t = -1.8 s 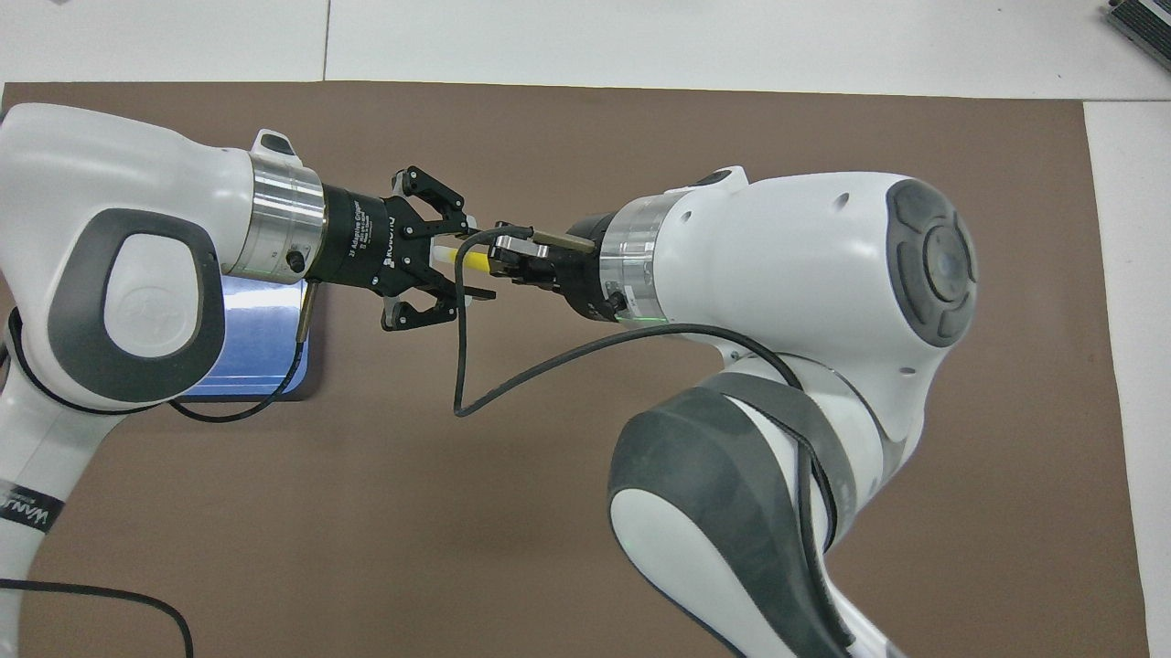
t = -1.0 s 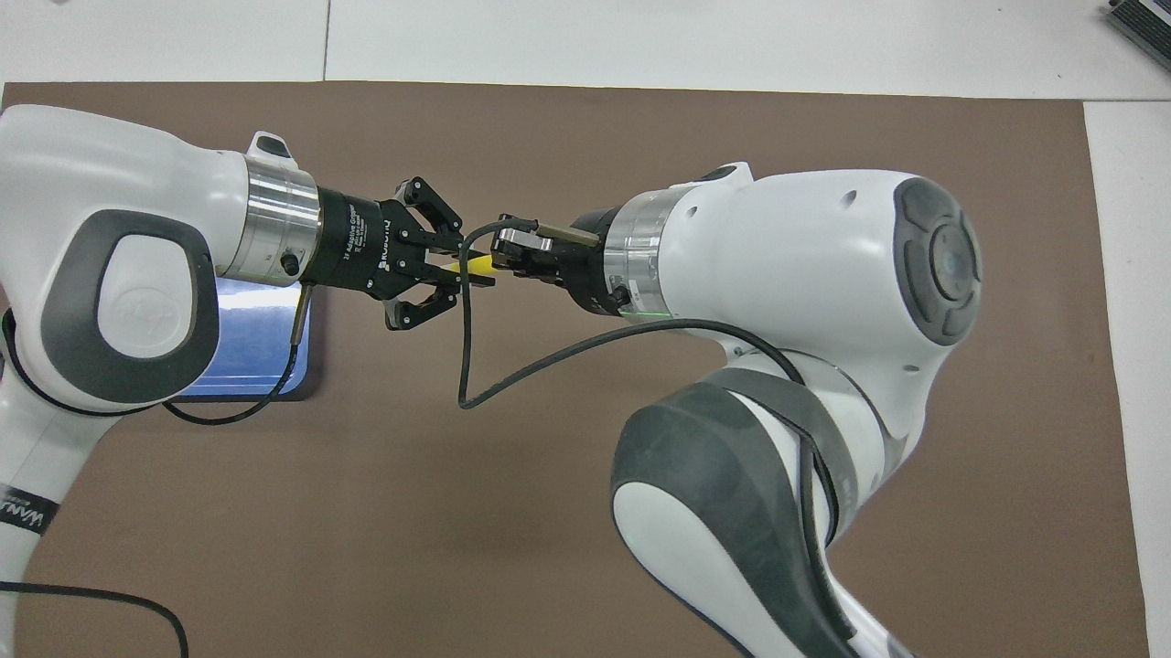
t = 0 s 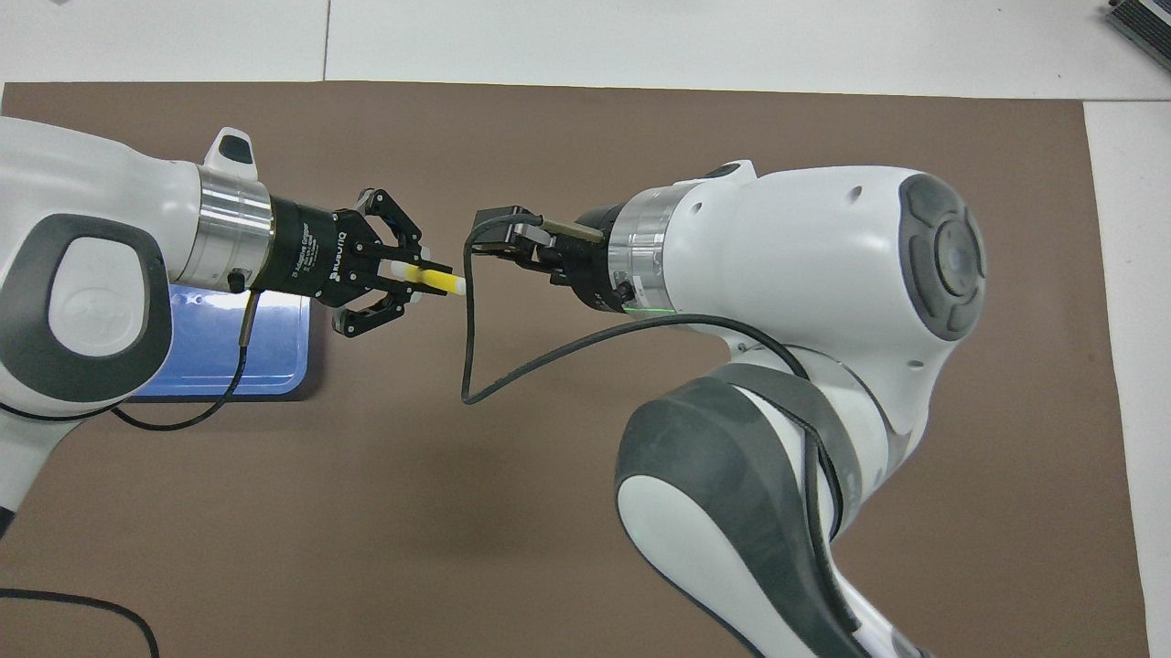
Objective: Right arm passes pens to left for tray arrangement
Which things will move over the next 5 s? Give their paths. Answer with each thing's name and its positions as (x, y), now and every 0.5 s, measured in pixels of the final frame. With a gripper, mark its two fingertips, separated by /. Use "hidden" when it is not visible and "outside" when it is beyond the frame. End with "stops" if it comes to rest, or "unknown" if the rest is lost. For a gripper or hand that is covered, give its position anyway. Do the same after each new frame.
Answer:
yellow pen: (424, 278) (310, 309) (265, 308) (225, 297) (208, 290) (190, 281) (178, 289) (182, 300) (194, 302) stops
robot's left gripper: (426, 282)/(420, 298) (318, 298)/(306, 306) (263, 296)/(250, 300) (237, 292)/(224, 294) (215, 284)/(201, 283) (208, 275)/(195, 273) (188, 284)/(176, 283) (194, 296)/(177, 295) (203, 295)/(150, 292) (190, 276)/(128, 272) (173, 254)/(107, 249)
robot's right gripper: (562, 270)/(481, 237) (632, 239)/(555, 204) (780, 224)/(709, 208) (887, 240)/(815, 249) (920, 271)/(842, 288) (918, 294)/(836, 321) (920, 296)/(840, 323) (915, 307)/(836, 336) (896, 310)/(820, 341) (903, 288)/(828, 321) (904, 255)/(834, 291)

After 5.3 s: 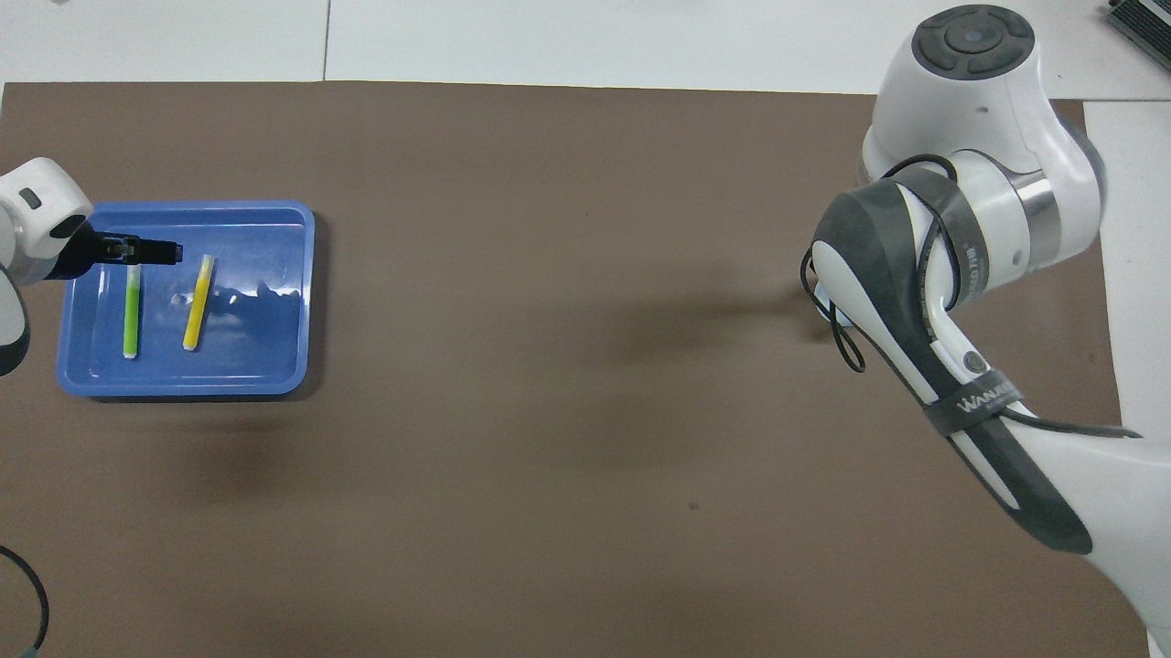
robot's left gripper: (172, 251)/(105, 245) (153, 247)/(81, 239) (175, 249)/(103, 248) (182, 257)/(110, 267) (196, 259)/(124, 271) (196, 261)/(125, 274) (196, 261)/(124, 274) (197, 262)/(125, 276) (196, 260)/(124, 273) (200, 263)/(128, 279) (225, 258)/(153, 286)
robot's right gripper: (900, 237)/(835, 275) (881, 219)/(831, 254) (888, 220)/(848, 249) (884, 228)/(847, 254) (881, 241)/(848, 265) (876, 244)/(848, 264) (868, 252)/(856, 260) (870, 252)/(859, 259) (899, 236)/(887, 244) (922, 231)/(908, 241) (911, 227)/(897, 237)

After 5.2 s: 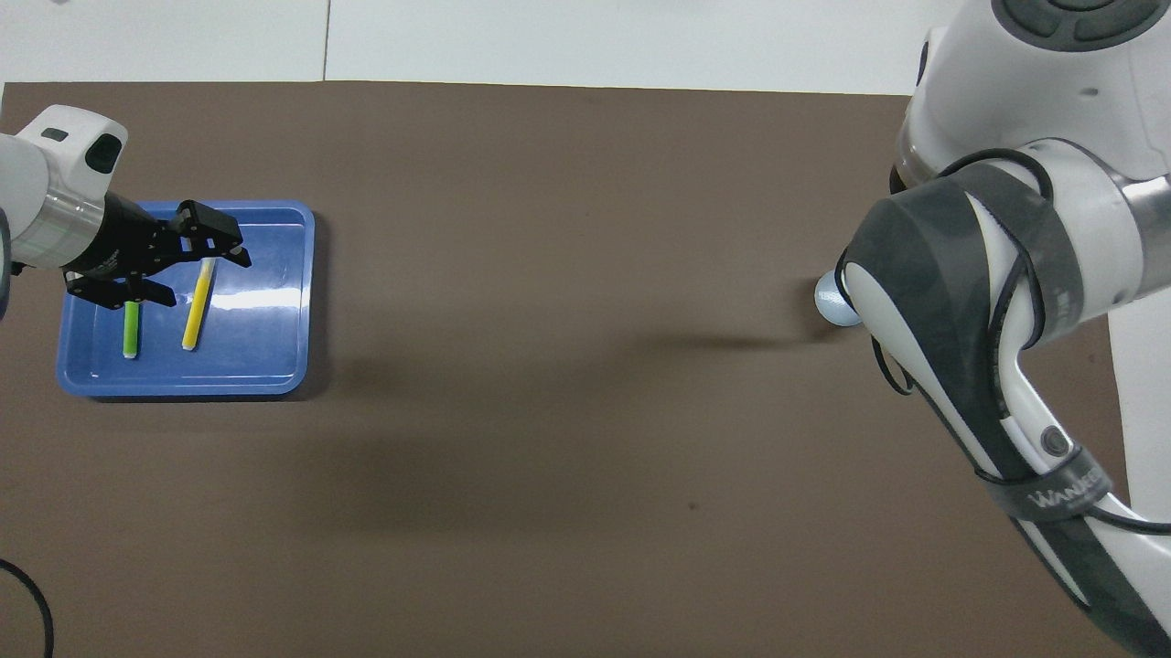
purple pen: hidden hidden hidden hidden (795, 289) (721, 269) (590, 236) (466, 239) (418, 267) (397, 284) (392, 283)
robot's left gripper: (239, 258)/(169, 294) (272, 260)/(214, 316) (281, 262)/(226, 324) (278, 260)/(223, 322) (285, 257)/(236, 325) (300, 250)/(263, 326) (316, 237)/(297, 320) (335, 222)/(330, 305) (327, 212)/(328, 296) (405, 218)/(415, 299) (418, 236)/(422, 291)
robot's right gripper: (909, 227)/(895, 237) (896, 230)/(883, 241) (847, 245)/(833, 255) (829, 251)/(814, 260) (798, 260)/(783, 267) (718, 235)/(702, 236) (610, 217)/(593, 213) (493, 227)/(475, 219) (453, 259)/(435, 251) (437, 278)/(419, 272) (436, 274)/(419, 268)

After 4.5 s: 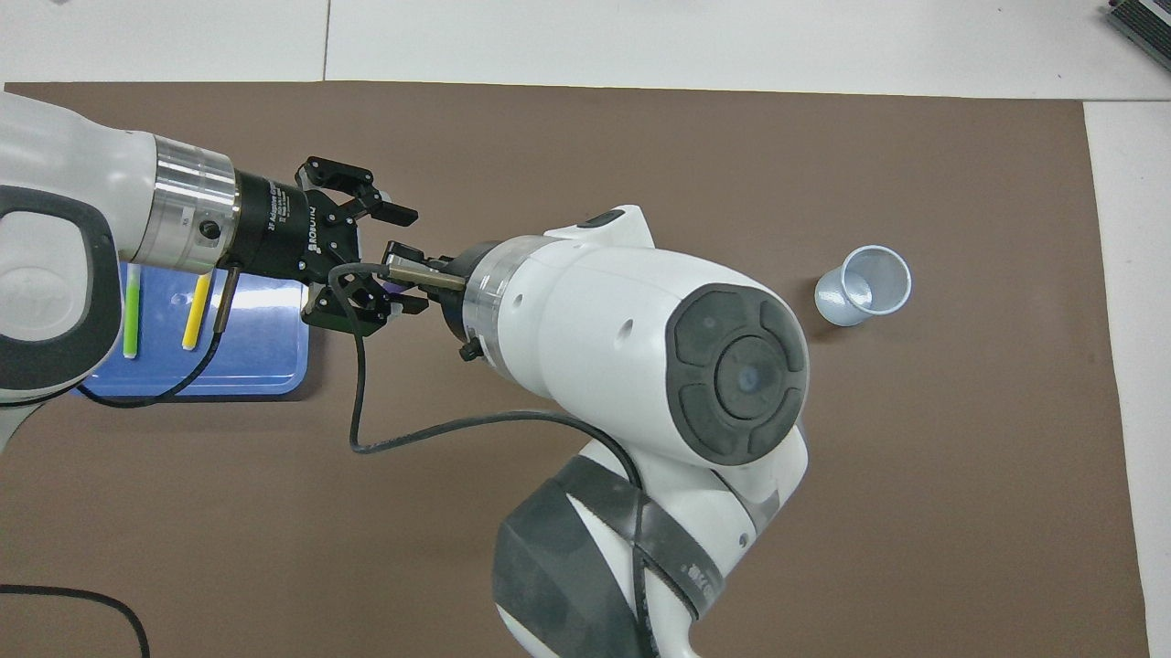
purple pen: (395, 285) (392, 283) (391, 280) (379, 282) (364, 287) (330, 301) (283, 300) (240, 291) (244, 313) (256, 320) (260, 322)
robot's left gripper: (408, 219)/(418, 300) (419, 239)/(423, 291) (426, 272)/(426, 289) (422, 273)/(421, 290) (385, 283)/(380, 300) (352, 317)/(340, 326) (297, 306)/(283, 308) (251, 295)/(238, 294) (256, 316)/(243, 314) (267, 322)/(255, 320) (273, 322)/(249, 320)
robot's right gripper: (436, 277)/(418, 271) (437, 274)/(419, 268) (440, 269)/(422, 262) (438, 273)/(416, 266) (492, 283)/(406, 252) (649, 248)/(563, 229) (752, 259)/(664, 247) (885, 273)/(793, 262) (993, 295)/(900, 286) (1009, 291)/(916, 287) (1007, 292)/(914, 288)

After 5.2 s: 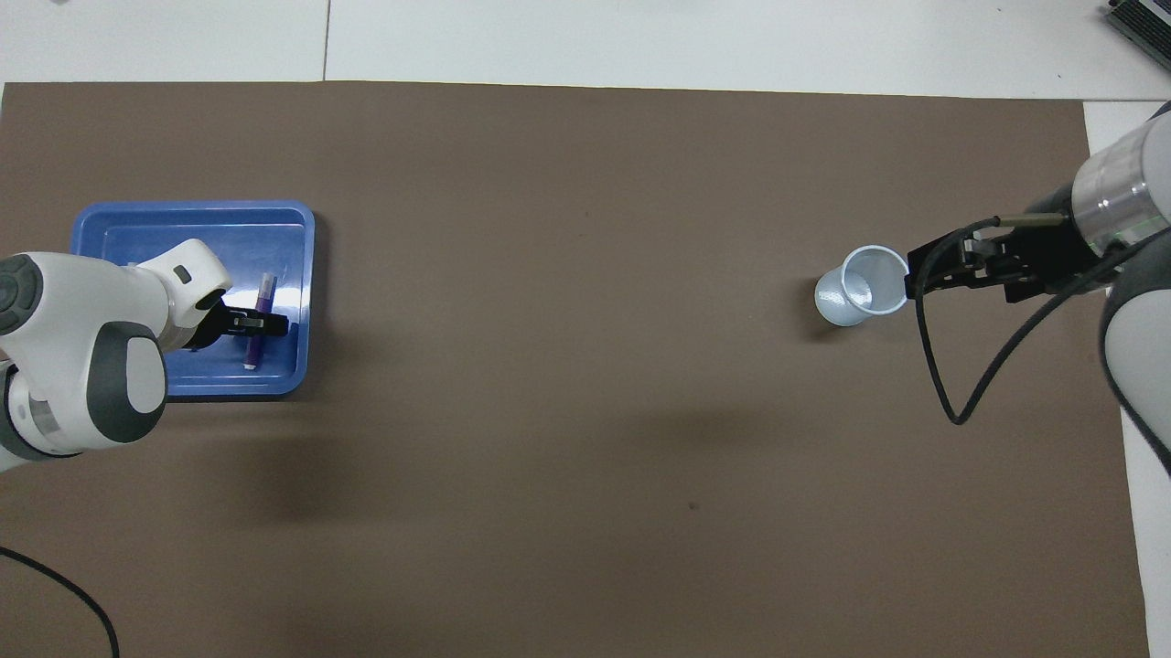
robot's left gripper: (280, 324)/(240, 321) (271, 307)/(210, 301) (239, 271)/(172, 265) (172, 245)/(91, 237) (112, 243)/(9, 232) (122, 257)/(21, 246) (92, 277)/outside (73, 299)/outside (80, 299)/outside (79, 301)/outside (79, 310)/outside
robot's right gripper: (1004, 292)/(911, 288) (1003, 292)/(909, 288) (1058, 289)/(961, 278) (1079, 295)/(982, 282) (1105, 313)/(1003, 298) (1105, 315)/(1002, 301) (1106, 315)/(1003, 302) (1108, 314)/(1004, 303) (1109, 314)/(1006, 303) (1112, 300)/(1008, 289) (1111, 294)/(1008, 283)

